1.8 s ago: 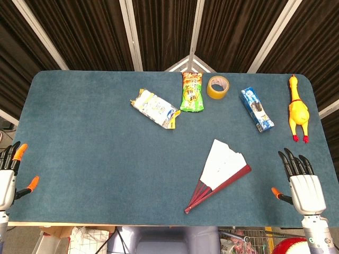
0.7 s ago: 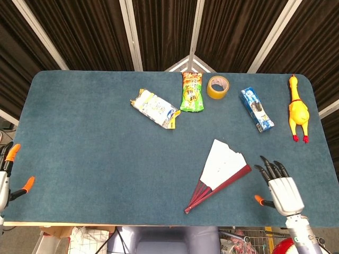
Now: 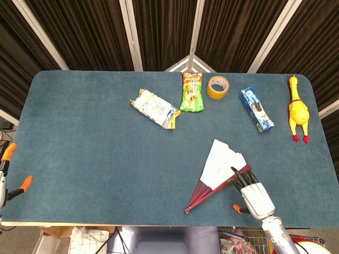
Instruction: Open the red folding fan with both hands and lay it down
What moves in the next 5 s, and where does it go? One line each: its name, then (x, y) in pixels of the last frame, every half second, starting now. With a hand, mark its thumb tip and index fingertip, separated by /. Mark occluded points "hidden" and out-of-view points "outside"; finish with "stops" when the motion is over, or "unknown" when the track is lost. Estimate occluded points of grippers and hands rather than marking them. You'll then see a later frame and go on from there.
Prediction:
red folding fan with white paper: (219, 171) (219, 171) (219, 171) (219, 171) (219, 171) (220, 169) (221, 167) (223, 161) (219, 159) (212, 155) (194, 138)
left hand: (31, 176)/(15, 143) (32, 175)/(17, 143) (33, 175)/(20, 143) (35, 176)/(22, 143) (37, 176)/(24, 143) (38, 176)/(26, 144) (38, 176)/(26, 144) (38, 176)/(25, 144) (38, 176)/(24, 144) (41, 175)/(29, 143) (54, 170)/(43, 138)
right hand: (234, 205)/(228, 180) (228, 199)/(224, 179) (223, 193)/(220, 179) (221, 192)/(219, 181) (219, 190)/(218, 182) (218, 188)/(218, 181) (219, 184)/(219, 177) (217, 178)/(217, 172) (213, 168)/(214, 162) (208, 157)/(210, 152) (195, 139)/(197, 133)

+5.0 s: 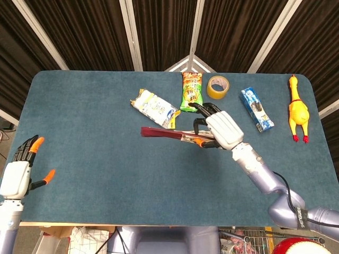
red folding fan with white paper: (194, 138) (176, 141) (150, 152) (132, 160) (126, 164) (125, 164) (127, 160) (130, 161) (131, 160) (132, 161) (135, 160)
left hand: (54, 170)/(43, 138) (69, 166)/(59, 133) (81, 167)/(76, 130) (96, 169)/(92, 134) (110, 172)/(110, 142) (124, 176)/(121, 145) (131, 172)/(129, 146) (132, 168)/(132, 144) (131, 167)/(139, 151) (132, 165)/(138, 152) (138, 167)/(142, 154)
right hand: (195, 139)/(197, 133) (174, 142)/(176, 136) (148, 153)/(149, 147) (131, 162)/(132, 156) (125, 166)/(126, 159) (124, 166)/(126, 159) (128, 164)/(129, 158) (131, 164)/(132, 157) (131, 162)/(133, 157) (133, 163)/(135, 157) (135, 163)/(137, 157)

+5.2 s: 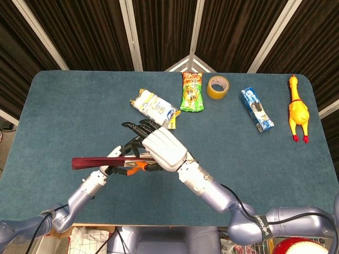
red folding fan with white paper: (136, 160) (136, 161) (140, 160) (143, 149) (149, 138) (155, 130) (163, 126) (162, 125) (162, 128) (168, 134) (180, 135)
left hand: (140, 168)/(144, 155) (142, 168)/(146, 154) (140, 167)/(142, 157) (131, 155)/(131, 146) (116, 146)/(116, 139) (103, 139)/(104, 134) (97, 136)/(98, 131) (96, 136)/(99, 131) (100, 139)/(103, 130) (99, 142)/(105, 120) (90, 143)/(92, 123)
right hand: (136, 162)/(138, 157) (136, 164)/(138, 158) (141, 160)/(142, 155) (153, 148)/(154, 142) (170, 138)/(172, 132) (188, 131)/(190, 126) (202, 130)/(204, 124) (211, 134)/(213, 128) (215, 139)/(215, 128) (220, 143)/(211, 111) (232, 141)/(223, 108)

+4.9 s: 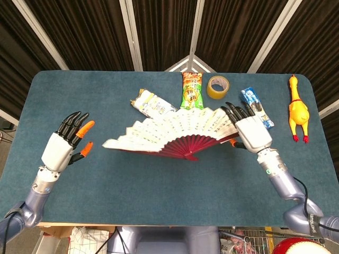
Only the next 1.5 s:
red folding fan with white paper: (179, 133) (186, 140) (191, 144) (191, 144)
left hand: (92, 142)/(94, 122) (82, 146)/(83, 124) (67, 151)/(67, 128) (53, 155)/(52, 132)
right hand: (229, 140)/(221, 107) (243, 145)/(229, 111) (250, 154)/(238, 117) (249, 162)/(243, 124)

